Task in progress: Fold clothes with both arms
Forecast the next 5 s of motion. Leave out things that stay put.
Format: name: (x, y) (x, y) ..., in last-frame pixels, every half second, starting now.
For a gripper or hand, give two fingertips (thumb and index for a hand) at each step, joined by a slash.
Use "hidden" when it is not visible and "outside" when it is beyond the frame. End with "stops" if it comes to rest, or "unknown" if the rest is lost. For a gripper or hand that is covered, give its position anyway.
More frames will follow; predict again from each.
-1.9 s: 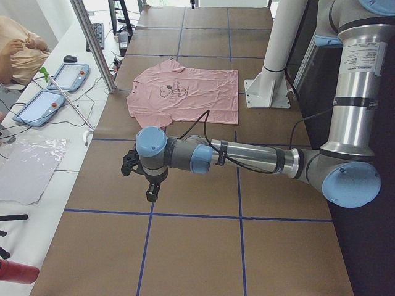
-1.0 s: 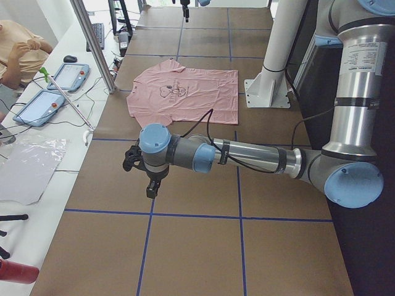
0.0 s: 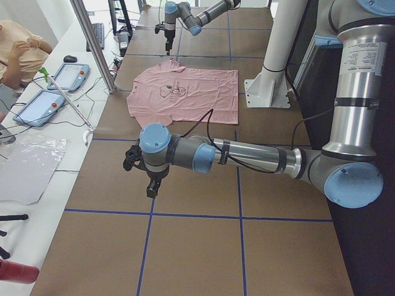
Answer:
hand on the left: (27, 44)/(30, 45) (27, 44)/(30, 45) (27, 44)/(30, 45) (27, 44)/(31, 45) (28, 44)/(31, 46) (27, 43)/(30, 44) (25, 41)/(28, 42) (24, 40)/(26, 40) stops
robot's left gripper: (155, 194)/(163, 173) (155, 194)/(163, 173) (155, 194)/(163, 173) (155, 194)/(163, 173) (155, 194)/(163, 173) (155, 192)/(163, 172) (157, 189)/(165, 168) (158, 161)/(165, 142) (155, 132)/(161, 116) (146, 135)/(150, 122) (144, 139)/(148, 127)
robot's right gripper: (169, 56)/(171, 50) (170, 59)/(172, 54) (170, 61)/(172, 57) (170, 61)/(170, 59) (168, 60)/(168, 60) (163, 69)/(164, 68) (159, 74)/(160, 73) (158, 72)/(161, 68) (168, 60)/(171, 55) (178, 50)/(181, 46) (179, 49)/(182, 45)

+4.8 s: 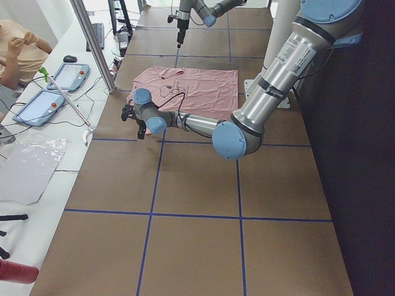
hand on the left: (22, 41)/(25, 41) (19, 40)/(21, 39) (18, 39)/(20, 38) (19, 39)/(21, 38) (20, 40)/(22, 38) (29, 43)/(31, 42) (43, 49)/(45, 48) (44, 48)/(45, 47) (38, 44)/(38, 42) (32, 41)/(31, 38) (23, 39)/(20, 35)
hand on the right: (25, 36)/(24, 41) (22, 35)/(21, 40) (20, 35)/(19, 38) (21, 35)/(19, 36) (21, 35)/(18, 34) (29, 38)/(27, 38) (42, 44)/(42, 47) (42, 43)/(43, 47) (36, 39)/(36, 43) (30, 35)/(29, 39) (23, 34)/(21, 37)
robot's left gripper: (143, 138)/(147, 126) (145, 138)/(149, 128) (145, 138)/(148, 130) (147, 135)/(148, 132) (147, 120)/(147, 120) (153, 107)/(153, 107) (151, 105)/(151, 105) (149, 104)/(149, 104) (151, 103)/(151, 99) (163, 100)/(162, 94) (170, 102)/(170, 96)
robot's right gripper: (179, 49)/(182, 45) (179, 49)/(182, 45) (179, 49)/(182, 45) (179, 49)/(182, 45) (179, 50)/(181, 46) (178, 50)/(181, 46) (178, 50)/(181, 47) (178, 51)/(181, 47) (179, 54)/(181, 50) (187, 66)/(191, 62) (216, 74)/(220, 70)

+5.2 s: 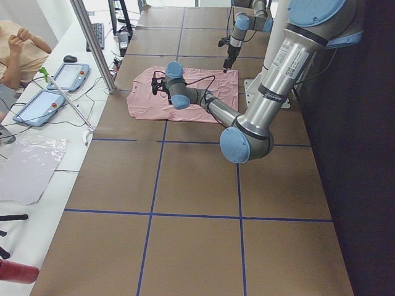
hand on the left: (17, 38)/(14, 35) (28, 42)/(27, 39) (29, 42)/(28, 39) (29, 42)/(28, 38) stops
hand on the right: (19, 34)/(17, 37) (25, 35)/(25, 39) stops
robot's left gripper: (170, 103)/(170, 96) (171, 104)/(170, 92) (171, 104)/(170, 92) (170, 105)/(170, 93) (170, 105)/(170, 93) (170, 105)/(170, 93) (170, 105)/(169, 93) (173, 103)/(172, 91) (209, 105)/(205, 94) (236, 119)/(231, 110) (241, 125)/(236, 115)
robot's right gripper: (225, 73)/(230, 69) (232, 71)/(237, 66) (234, 73)/(238, 68) (236, 74)/(239, 69) (236, 74)/(239, 70) (235, 74)/(239, 70) (236, 73)/(238, 71) (236, 71)/(236, 71) (233, 69)/(234, 69) stops

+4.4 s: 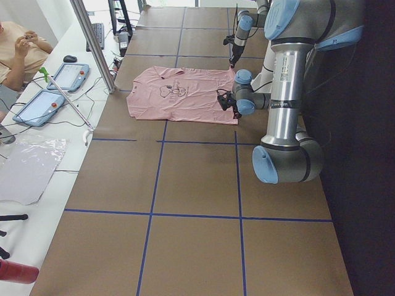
pink T-shirt: (185, 95) (185, 95) (185, 95) (185, 95) (185, 95) (186, 94) (188, 93) (181, 94) (173, 95) (167, 95) (165, 96)
hand on the left: (26, 41)/(27, 37) (26, 41)/(26, 37) (25, 42)/(26, 38) (25, 42)/(25, 38) (25, 42)/(26, 39) (25, 43)/(26, 39) (25, 43)/(26, 40) (19, 40)/(19, 37) (13, 37)/(11, 33) (8, 35)/(5, 31) (6, 34)/(2, 29)
hand on the right: (27, 36)/(25, 38) (26, 35)/(24, 38) (26, 35)/(24, 37) (26, 35)/(23, 37) (28, 35)/(26, 36) (35, 37)/(36, 39) (44, 38)/(47, 42) (40, 38)/(41, 42) (35, 39)/(34, 41) (31, 38)/(28, 41) (28, 37)/(26, 39)
robot's left gripper: (233, 117)/(228, 107) (241, 124)/(236, 115) (241, 125)/(236, 117) (240, 125)/(236, 119) (237, 121)/(237, 121) (239, 110)/(239, 110) (243, 102)/(243, 102) (206, 106)/(206, 105) (175, 108)/(175, 108) (155, 111)/(155, 111) (148, 118)/(148, 117)
robot's right gripper: (232, 68)/(232, 68) (232, 68)/(232, 68) (232, 68)/(232, 68) (232, 68)/(232, 68) (232, 68)/(232, 68) (233, 63)/(233, 63) (231, 52)/(231, 52) (201, 58)/(201, 58) (174, 57)/(174, 57) (156, 63)/(157, 62) (154, 66)/(154, 65)

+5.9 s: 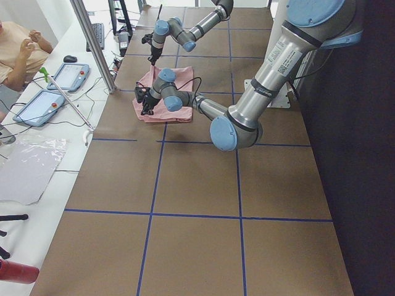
pink T-shirt: (164, 96) (164, 96) (164, 96) (164, 96) (164, 96) (164, 96) (181, 89) (197, 82) (207, 79) (210, 79) (212, 79)
hand on the right: (30, 35)/(31, 39) (30, 35)/(30, 40) (29, 36)/(29, 40) (28, 36)/(28, 40) (26, 35)/(25, 39) (24, 35)/(22, 38) (26, 35)/(25, 39) (29, 36)/(28, 39) stops
robot's left gripper: (143, 115)/(143, 115) (143, 114)/(142, 112) (145, 109)/(144, 105) (147, 108)/(146, 103) (148, 107)/(147, 102) (148, 107)/(147, 102) (148, 106)/(147, 101) (153, 100)/(152, 95) (167, 95)/(165, 89) (188, 99)/(186, 93) (206, 107)/(202, 99)
robot's right gripper: (153, 66)/(154, 65) (152, 68)/(156, 64) (163, 67)/(168, 63) (180, 68)/(185, 65) (185, 70)/(189, 67) (188, 70)/(190, 69) (196, 66)/(196, 66) (224, 59)/(224, 59) (249, 57)/(249, 55) (232, 53)/(237, 48) (211, 52)/(217, 49)

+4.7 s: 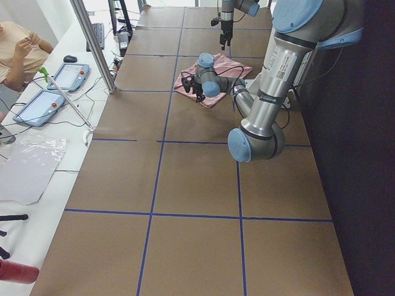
pink T-shirt: (212, 79) (212, 79) (212, 79) (212, 79) (210, 80) (201, 84) (192, 89) (184, 94) (181, 95) stops
robot's left gripper: (198, 102)/(195, 95) (208, 108)/(204, 101) (210, 109)/(207, 102) (210, 109)/(207, 104) (209, 107)/(208, 106) (198, 105)/(198, 105) (163, 102)/(163, 102) (141, 99)/(141, 99) (142, 103)/(142, 99) (153, 107)/(152, 94) (157, 106)/(155, 92)
robot's right gripper: (223, 51)/(228, 47) (208, 51)/(214, 49) (204, 50)/(211, 47) (204, 49)/(210, 47) (204, 49)/(210, 46) (203, 48)/(210, 46) (202, 46)/(209, 44) (201, 49)/(207, 48) (204, 63)/(210, 61) (209, 79)/(216, 76) (209, 84)/(216, 80)

